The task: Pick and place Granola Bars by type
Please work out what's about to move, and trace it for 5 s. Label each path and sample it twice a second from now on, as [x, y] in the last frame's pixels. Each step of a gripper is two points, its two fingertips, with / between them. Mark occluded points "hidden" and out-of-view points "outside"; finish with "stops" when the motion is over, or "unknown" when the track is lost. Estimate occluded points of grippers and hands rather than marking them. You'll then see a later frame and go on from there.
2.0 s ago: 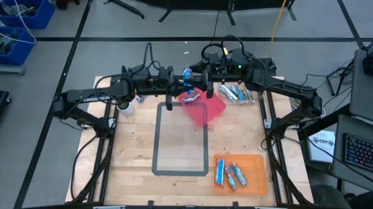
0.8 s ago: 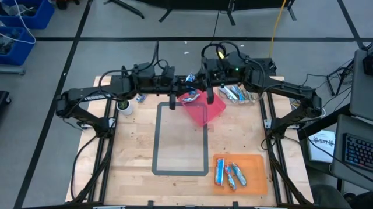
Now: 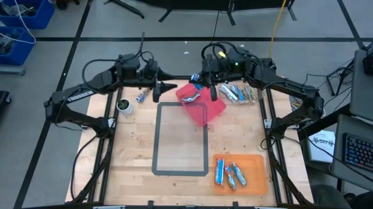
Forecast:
blue and silver granola bar: [197, 82] [200, 81] [201, 89] hidden hidden hidden hidden hidden [209, 115] stops
robot's left gripper: [176, 78]/[177, 85] [168, 80]/[169, 86] [167, 79]/[169, 85] [167, 80]/[169, 86] [163, 77]/[165, 83] [156, 79]/[159, 85] [157, 81]/[159, 86] [157, 80]/[159, 86] [156, 79]/[159, 84] [137, 84]/[143, 88] [134, 82]/[143, 88]
robot's right gripper: [189, 80]/[189, 80] [197, 78]/[197, 78] [199, 92]/[199, 92] [198, 103]/[197, 103] [201, 108]/[201, 108] [203, 112]/[203, 112] [206, 115]/[206, 115] [206, 117]/[205, 115] [207, 115]/[205, 109] [199, 105]/[199, 96] [203, 104]/[203, 94]

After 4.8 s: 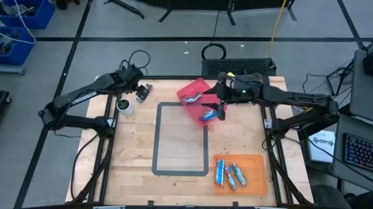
blue granola bar with yellow markings: [143, 94] [143, 94] [143, 94] [144, 95] [144, 95] [144, 96] hidden [163, 78] [167, 77] [171, 78] [176, 79]
robot's left gripper: [134, 82]/[142, 87] [134, 84]/[142, 90] [137, 89]/[145, 95] [139, 95]/[146, 100] [141, 98]/[146, 101] [143, 100]/[144, 100] [147, 94]/[147, 94] [159, 87]/[159, 87] [172, 87]/[172, 87] [177, 86]/[177, 86] [180, 89]/[180, 89]
robot's right gripper: [201, 104]/[202, 94] [204, 106]/[203, 94] [204, 107]/[203, 96] [205, 109]/[203, 98] [205, 109]/[203, 98] [205, 110]/[203, 99] [205, 104]/[203, 93] [205, 94]/[205, 83] [202, 89]/[204, 74] [191, 80]/[194, 66] [180, 83]/[183, 69]

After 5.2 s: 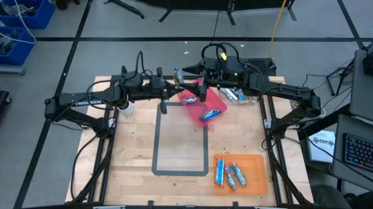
blue granola bar with yellow markings: [179, 79] [183, 78] [185, 78] [185, 79] [190, 78] [198, 69] [200, 66] hidden hidden hidden hidden
robot's left gripper: [184, 88]/[184, 88] [189, 88]/[189, 88] [189, 88]/[189, 88] [189, 87]/[189, 89] [180, 79]/[181, 85] [173, 78]/[175, 88] [167, 76]/[170, 87] [167, 77]/[169, 88] stops
robot's right gripper: [180, 83]/[182, 70] [179, 83]/[182, 71] [180, 79]/[181, 75] [180, 80]/[180, 79] [185, 76]/[185, 75] [194, 66]/[194, 65] [196, 72]/[196, 72] [201, 85]/[201, 84] [198, 92]/[197, 91] [200, 99]/[200, 99] [197, 107]/[197, 107]

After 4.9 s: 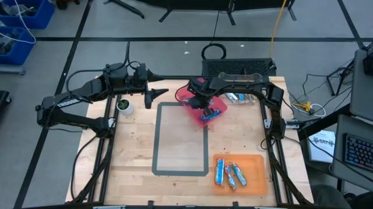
robot's left gripper: [166, 79]/[168, 90] [166, 78]/[168, 89] [166, 78]/[168, 89] [166, 80]/[168, 91] [165, 80]/[168, 90] [163, 76]/[166, 87] [143, 67]/[146, 78] [135, 73]/[137, 82] [139, 93]/[137, 105] [139, 110]/[135, 121] [144, 117]/[140, 128]
robot's right gripper: [199, 106]/[198, 106] [199, 110]/[199, 110] [199, 112]/[198, 109] [201, 115]/[199, 110] [202, 115]/[198, 108] [202, 103]/[201, 94] [204, 85]/[206, 76] [218, 82]/[220, 73] [226, 105]/[225, 97] [227, 117]/[225, 109] [227, 123]/[227, 114]

